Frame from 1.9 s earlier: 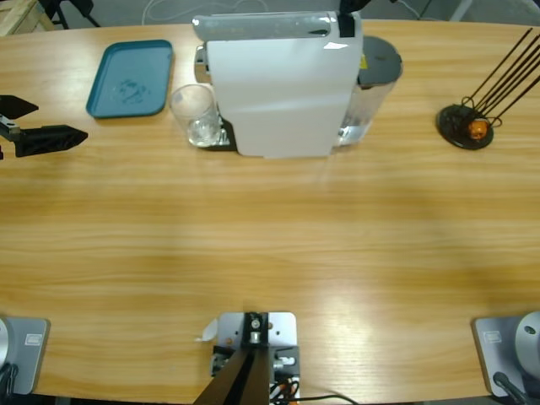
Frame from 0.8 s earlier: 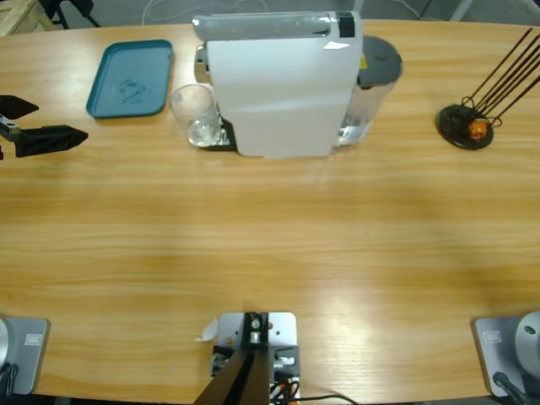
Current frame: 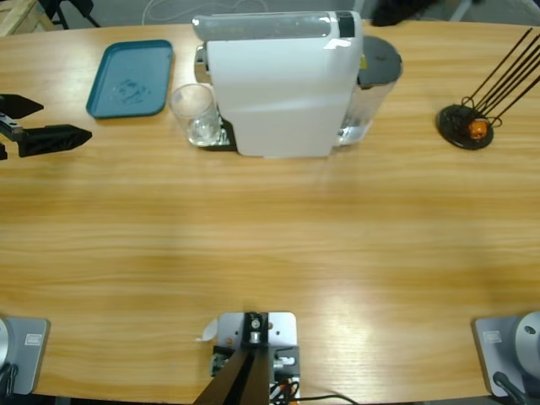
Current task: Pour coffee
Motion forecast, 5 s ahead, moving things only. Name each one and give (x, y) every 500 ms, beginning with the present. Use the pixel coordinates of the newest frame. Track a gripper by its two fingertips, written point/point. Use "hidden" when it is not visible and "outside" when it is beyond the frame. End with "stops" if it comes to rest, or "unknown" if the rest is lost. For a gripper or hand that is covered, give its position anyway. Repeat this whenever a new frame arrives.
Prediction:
robot's left gripper: (16, 99)/(63, 129) (11, 92)/(57, 122) (29, 98)/(72, 130) (36, 104)/(78, 140) (49, 106)/(90, 143) (57, 109)/(97, 147) (64, 111)/(103, 150) (71, 113)/(110, 151) (76, 117)/(115, 156) stops
robot's right gripper: (400, 25)/outside (511, 184)/outside (495, 200)/(533, 142) (469, 202)/(506, 149) (455, 207)/(491, 155) (455, 206)/(491, 155) (454, 206)/(490, 156) (453, 206)/(490, 156) (453, 208)/(488, 157) (446, 207)/(481, 158) (446, 207)/(481, 158)

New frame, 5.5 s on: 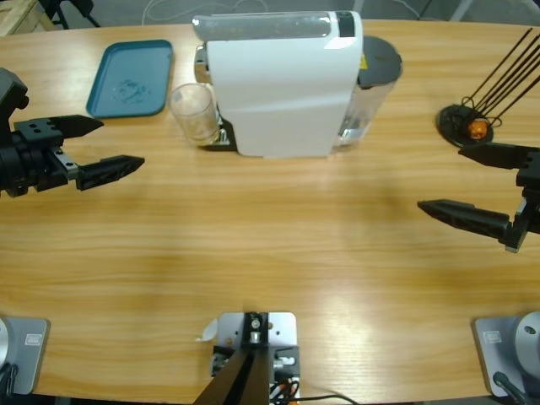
clear glass cup: (197, 115) (197, 115) (197, 115) (197, 115) (197, 115) (197, 115) (197, 115) (197, 115) (197, 115) (197, 115) (167, 106)
robot's left gripper: (80, 118)/(118, 157) (80, 120)/(119, 158) (81, 121)/(120, 159) (124, 104)/(163, 136) (141, 101)/(179, 129) (156, 93)/(191, 119) (176, 92)/(208, 116) (179, 96)/(205, 116) (184, 102)/(201, 115) (185, 103)/(202, 116) (159, 100)/(177, 112)
robot's right gripper: (445, 209)/(480, 159) (444, 211)/(478, 160) (442, 212)/(477, 161) (442, 214)/(476, 162) (438, 215)/(472, 164) (437, 215)/(470, 165) stops

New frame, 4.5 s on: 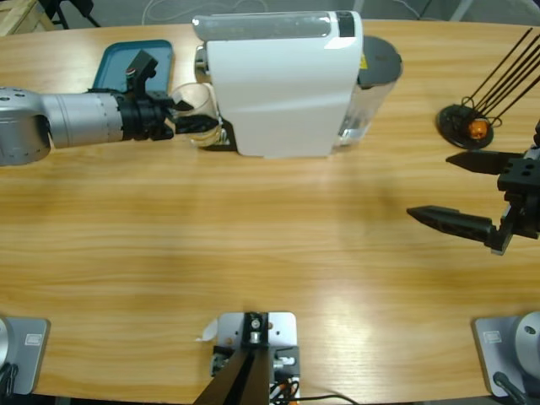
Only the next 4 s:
clear glass cup: (197, 115) (167, 106) (131, 93) (110, 76) (117, 70) (116, 73) stops
robot's left gripper: (185, 103)/(202, 116) (159, 100)/(177, 112) (116, 84)/(136, 92) (89, 60)/(111, 63) (99, 68)/(127, 71) (94, 79)/(129, 83) (28, 66)/(71, 72) (53, 124)/(86, 153) (65, 128)/(95, 158)

